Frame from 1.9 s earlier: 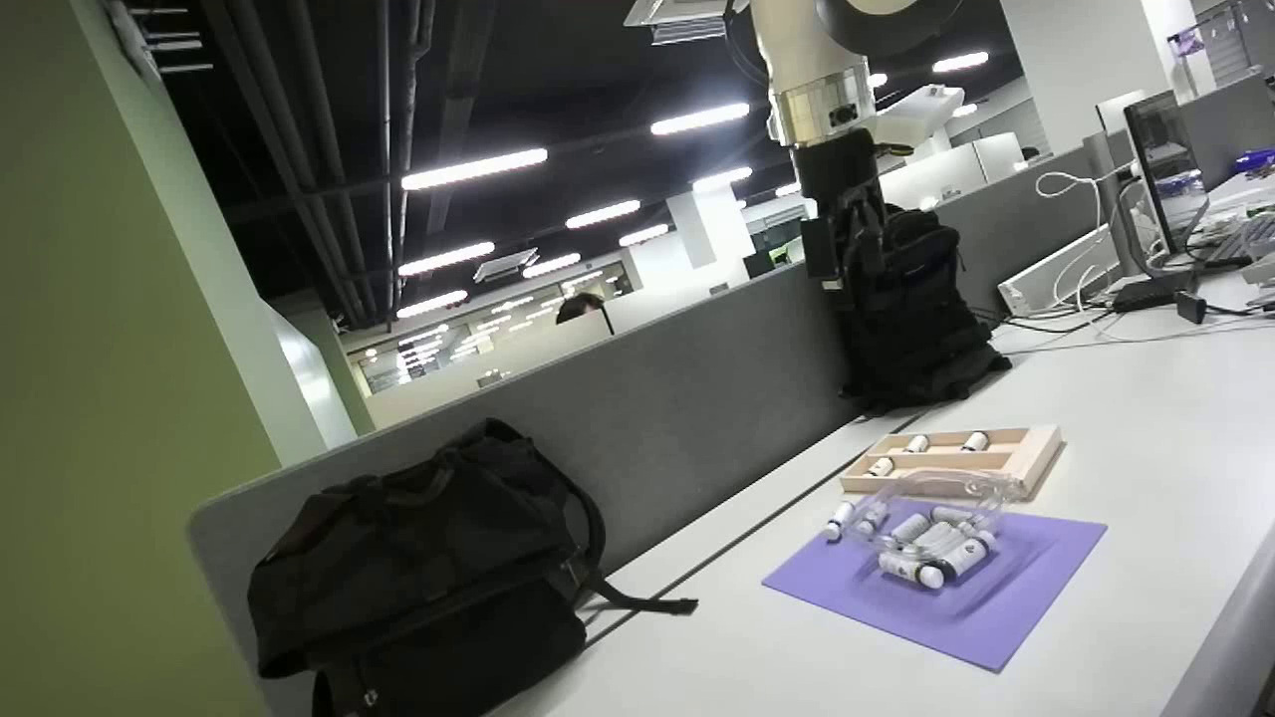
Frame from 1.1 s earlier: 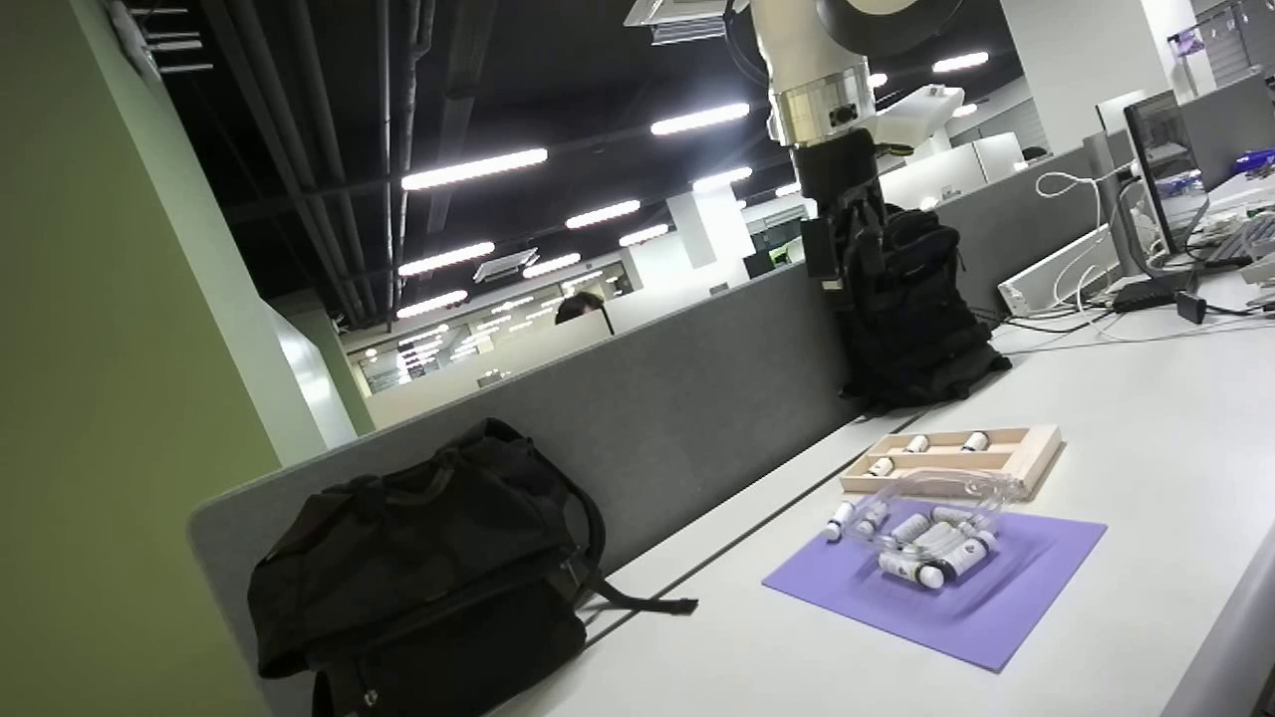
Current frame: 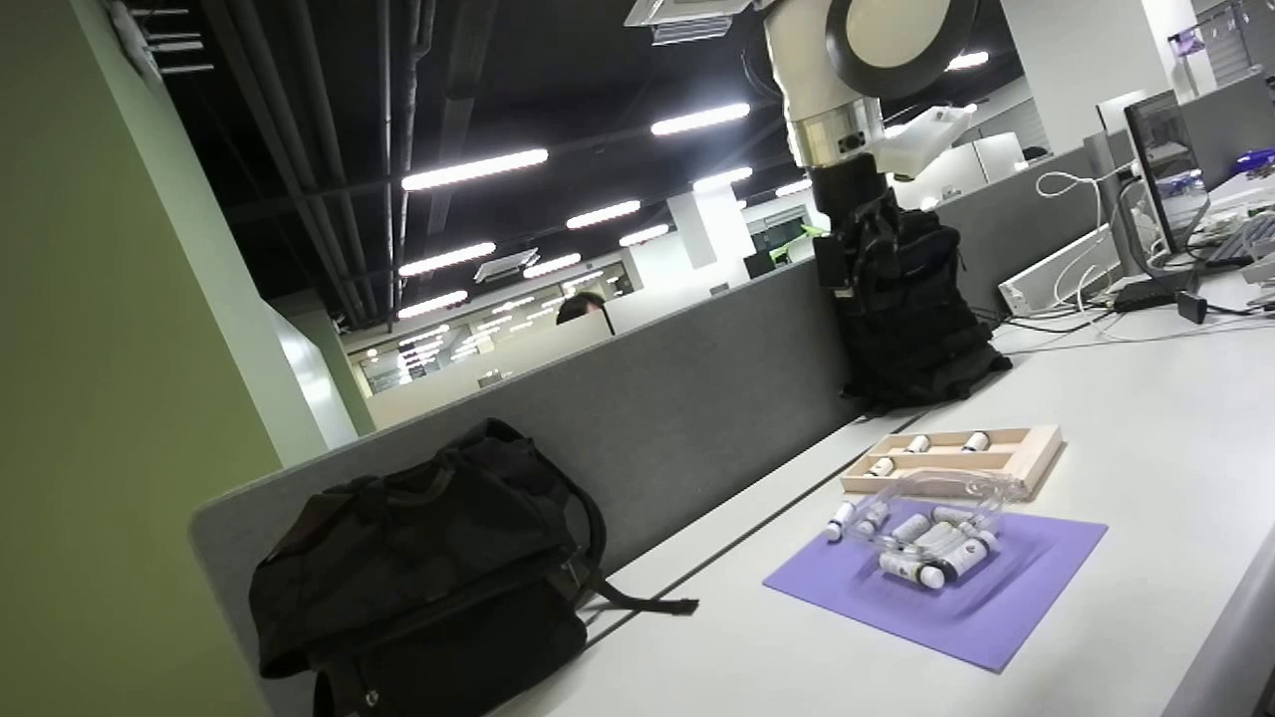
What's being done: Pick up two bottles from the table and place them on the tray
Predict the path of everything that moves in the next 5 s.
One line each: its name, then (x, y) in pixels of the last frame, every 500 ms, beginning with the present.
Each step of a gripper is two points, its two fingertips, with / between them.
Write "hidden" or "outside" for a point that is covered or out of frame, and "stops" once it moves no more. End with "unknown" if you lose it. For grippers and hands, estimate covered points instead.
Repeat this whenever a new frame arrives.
gripper: (884, 275)/(854, 310) (906, 289)/(863, 318) (899, 318)/(849, 342) (897, 317)/(847, 342) (848, 352)/(794, 365) (807, 425)/(754, 435) (815, 439)/(762, 450) (846, 501)/(793, 506) (838, 515)/(807, 516) (863, 513)/(823, 518) (858, 517)/(826, 521)

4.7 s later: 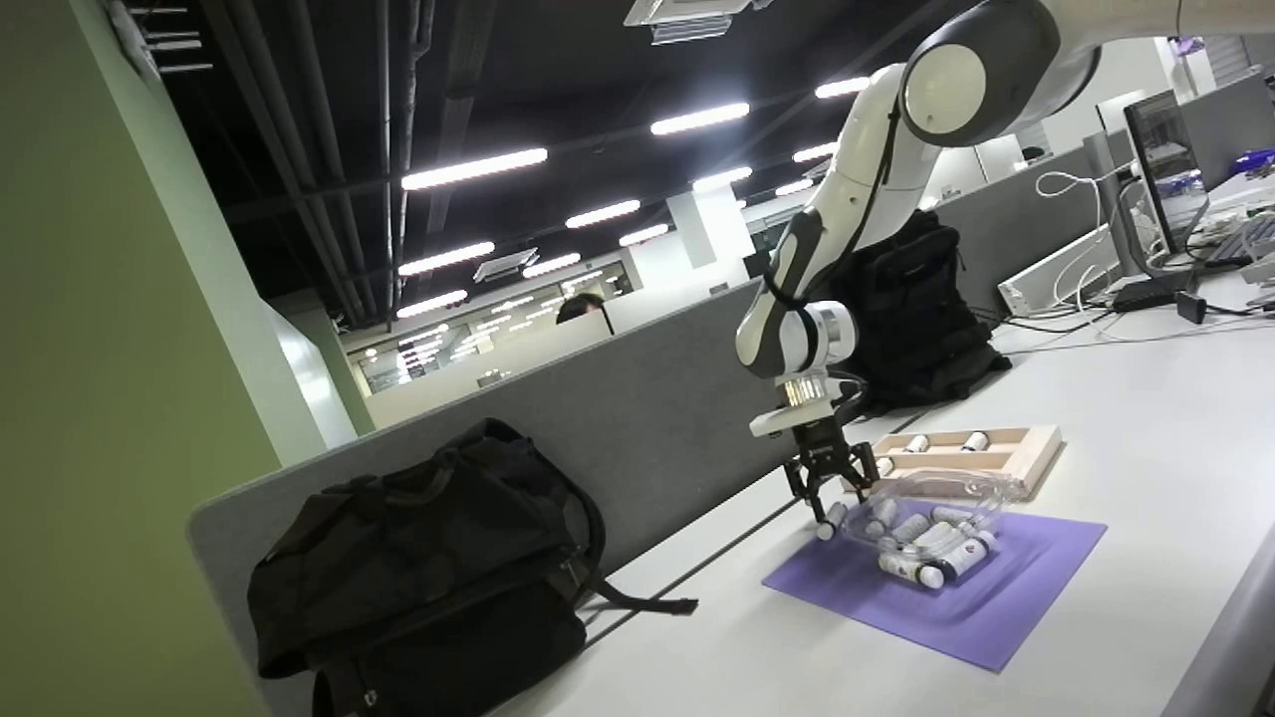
small white bottle: (831, 522) (835, 519) (865, 470) (893, 463) (915, 463) stops
small white bottle: (881, 520) (892, 518) (889, 518) (887, 518) (887, 518) (887, 518) (887, 518) (887, 518) (887, 518) (887, 518) (899, 474)
gripper: (868, 514)/(824, 521) (849, 511)/(826, 513) (871, 462)/(853, 464) (919, 451)/(900, 452) (930, 453)/(898, 456) (908, 440)/(855, 448) (910, 480)/(854, 494) (919, 493)/(862, 509) (912, 506)/(866, 519) (899, 509)/(877, 515) (911, 467)/(889, 472)

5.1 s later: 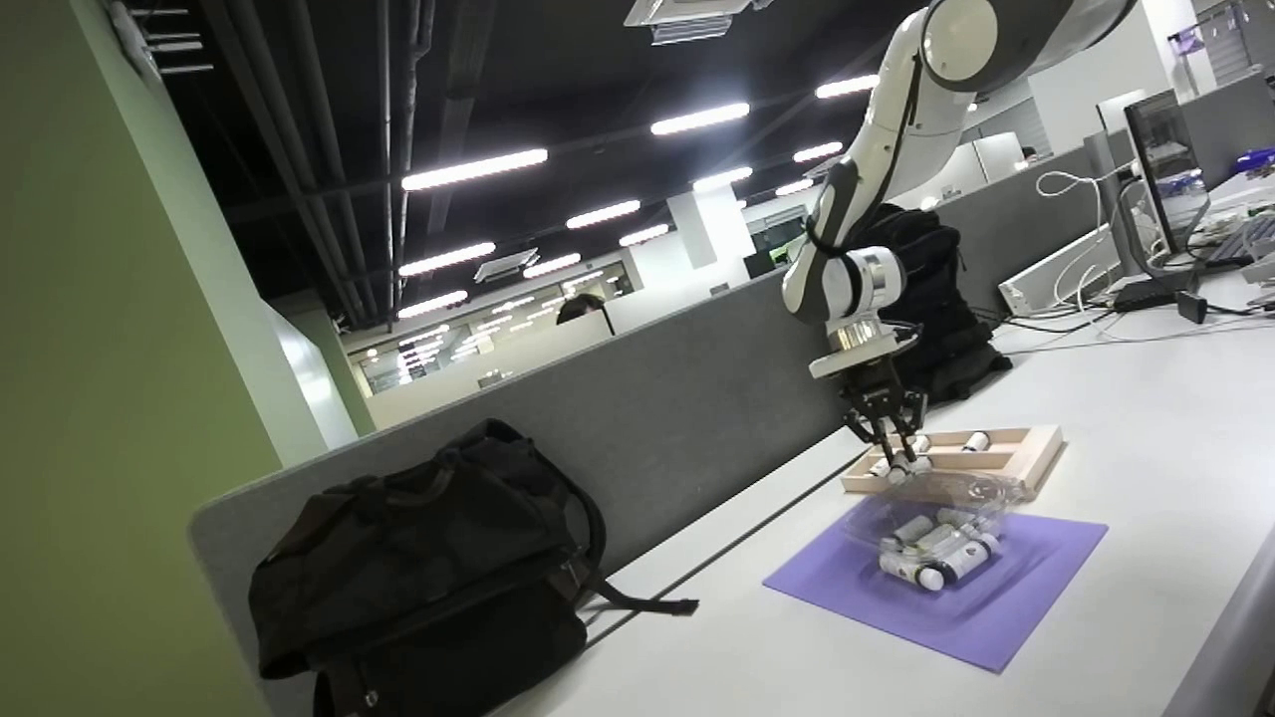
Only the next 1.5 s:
small white bottle: (901, 468) (934, 451) (942, 462) (947, 464)
gripper: (914, 461)/(892, 466) (951, 440)/(929, 445) (962, 458)/(939, 461) (969, 458)/(947, 460)

